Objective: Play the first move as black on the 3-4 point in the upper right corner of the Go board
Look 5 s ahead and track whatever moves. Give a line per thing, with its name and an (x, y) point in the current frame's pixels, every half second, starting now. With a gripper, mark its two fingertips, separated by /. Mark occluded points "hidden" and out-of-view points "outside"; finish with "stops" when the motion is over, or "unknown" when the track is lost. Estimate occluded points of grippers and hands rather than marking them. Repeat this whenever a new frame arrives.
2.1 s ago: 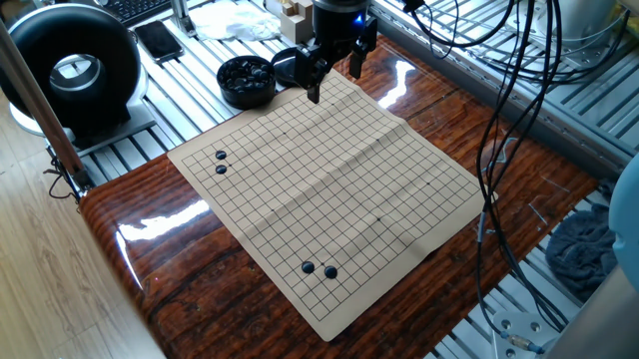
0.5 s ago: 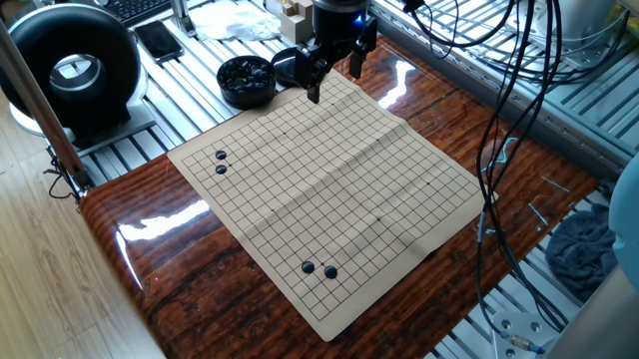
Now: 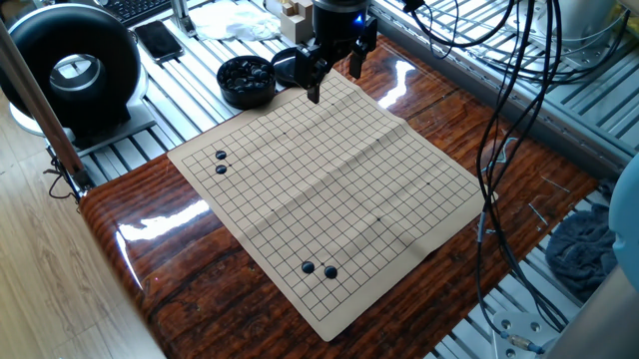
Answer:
gripper: (316, 100)/(354, 78) (316, 100)/(354, 78) (334, 97)/(335, 96) (332, 108)/(333, 108) (331, 106)/(331, 106) (330, 105)/(331, 105) (332, 104)/(332, 104) (333, 104)/(333, 104) (323, 95)/(324, 95) (316, 82)/(316, 82) (299, 58)/(299, 58)

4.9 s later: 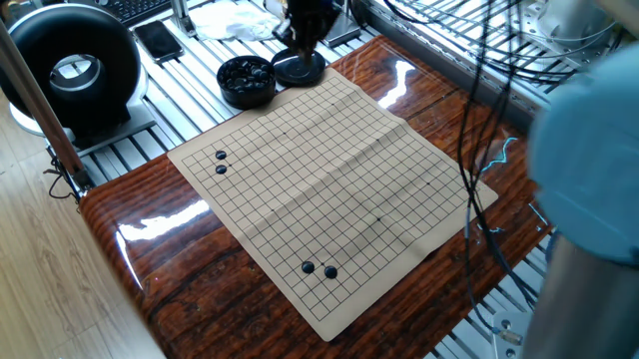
gripper: (303, 63)/(304, 62) (285, 52)/(286, 52) (284, 54)/(285, 54) (279, 59)/(280, 58) (267, 58)/(269, 54) (256, 48)/(256, 43) (258, 42)/(256, 29) (262, 48)/(257, 33) (265, 52)/(257, 36) (269, 55)/(261, 39) (272, 57)/(264, 42)

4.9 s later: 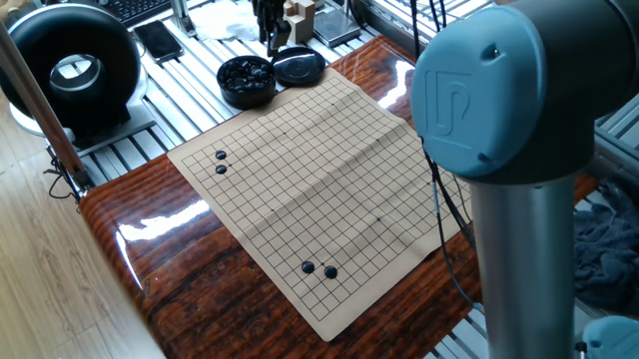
gripper: (273, 57)/(265, 43) (267, 55)/(258, 41) (263, 58)/(253, 45) (265, 60)/(255, 47) (271, 62)/(262, 48) (276, 62)/(267, 49) (271, 63)/(262, 50) (269, 70)/(259, 57) (266, 74)/(257, 61) (264, 76)/(256, 64) (263, 79)/(256, 70)

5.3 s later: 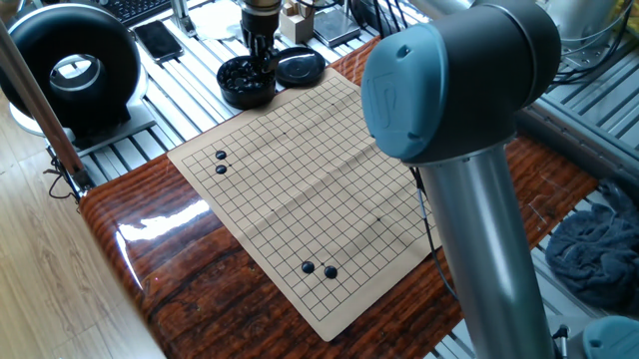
gripper: (263, 80)/(256, 70) (265, 79)/(258, 71) (264, 79)/(259, 73) (263, 78)/(260, 74) (264, 73)/(263, 71) (262, 70)/(262, 68) (259, 70)/(260, 68) (257, 72)/(257, 71) (254, 69)/(255, 68) (237, 69)/(244, 65) (236, 71)/(244, 67)

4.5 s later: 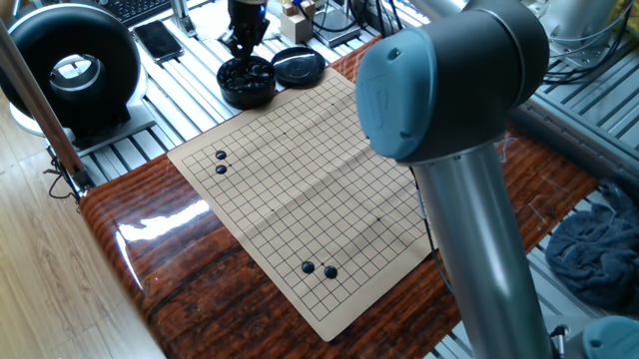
gripper: (237, 69)/(244, 65) (236, 71)/(243, 67) (243, 80)/(250, 75) (248, 81)/(254, 76) (251, 80)/(256, 75) (252, 79)/(256, 76) (248, 80)/(256, 74) (248, 80)/(255, 74) (252, 77)/(259, 71) (253, 74)/(260, 68) (249, 72)/(256, 66)

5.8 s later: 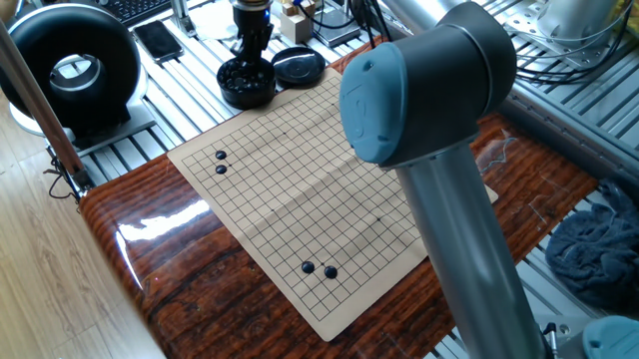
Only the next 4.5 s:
gripper: (252, 73)/(254, 71) (251, 75)/(257, 71) (251, 76)/(257, 71) (252, 77)/(259, 70) (256, 76)/(262, 69) (255, 79)/(261, 72) (258, 85)/(263, 78) stops

